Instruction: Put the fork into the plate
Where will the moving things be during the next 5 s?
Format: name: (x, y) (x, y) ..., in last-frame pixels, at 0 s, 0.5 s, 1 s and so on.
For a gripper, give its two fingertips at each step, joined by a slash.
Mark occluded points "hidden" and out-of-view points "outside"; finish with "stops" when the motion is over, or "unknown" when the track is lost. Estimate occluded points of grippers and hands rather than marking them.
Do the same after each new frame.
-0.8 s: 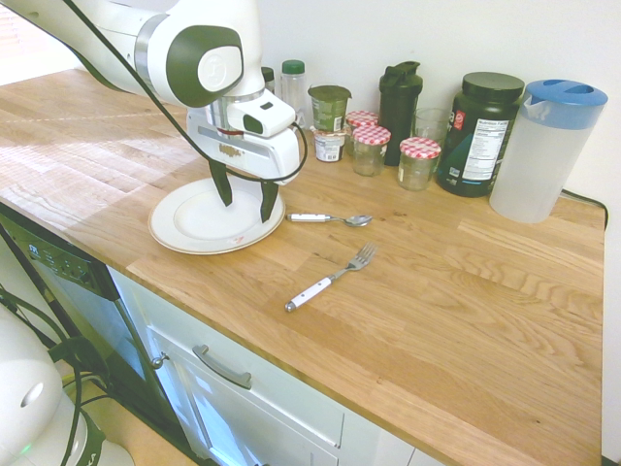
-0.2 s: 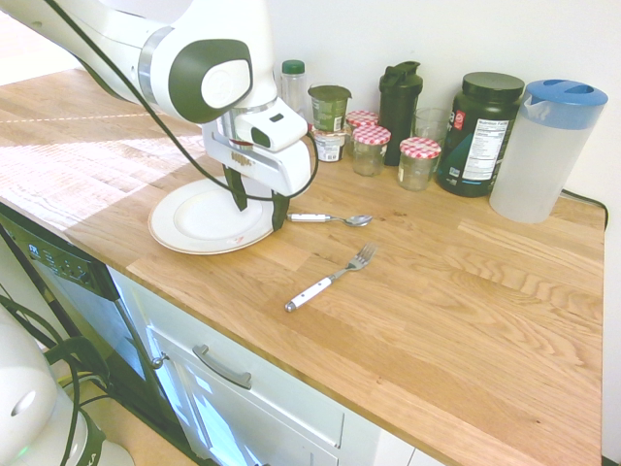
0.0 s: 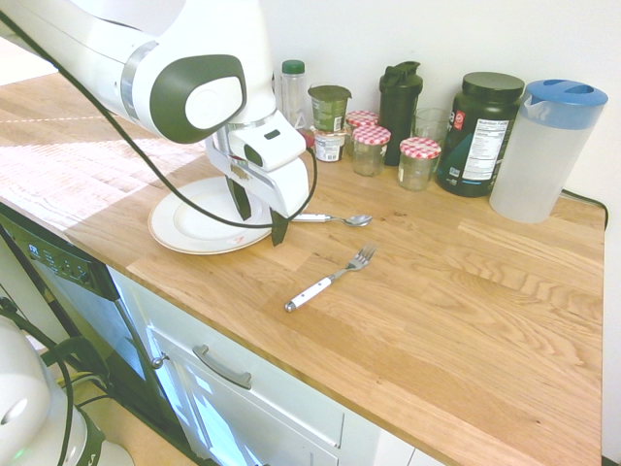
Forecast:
white-handled fork: (332, 278) (332, 278) (332, 278) (332, 278) (332, 278) (329, 276) (325, 273) (320, 273) (316, 274) (319, 272) (298, 238)
robot gripper: (245, 219)/(276, 245) (265, 218)/(291, 248) (284, 233)/(308, 268) (299, 254)/(328, 288) (310, 270)/(345, 302) (302, 269)/(333, 291) (305, 272)/(321, 284) (307, 276)/(316, 283) (303, 277)/(311, 284) (306, 276)/(314, 282) (288, 241)/(296, 247)

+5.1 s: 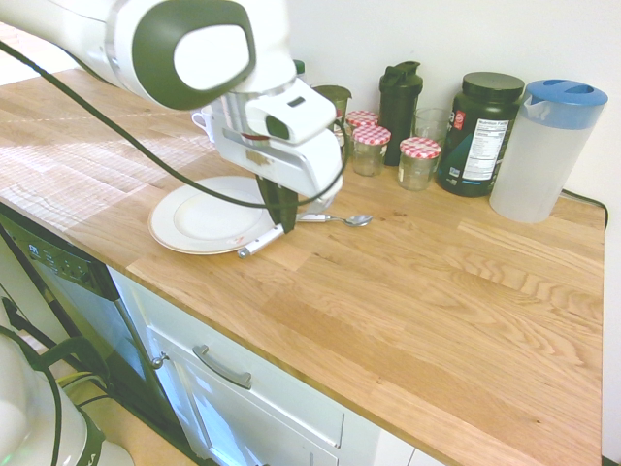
white-handled fork: (288, 225) (243, 203) (225, 203) (208, 204) (192, 205) (196, 203) (200, 201) (203, 201) (206, 205) (209, 208) (211, 211)
robot gripper: (279, 227)/(287, 233) (233, 208)/(242, 212) (215, 207)/(225, 211) (200, 207)/(210, 211) (184, 208)/(195, 211) (189, 207)/(199, 209) (192, 205)/(203, 207) (195, 204)/(206, 206) (196, 207)/(209, 209) (197, 211)/(212, 211) (198, 214)/(213, 213)

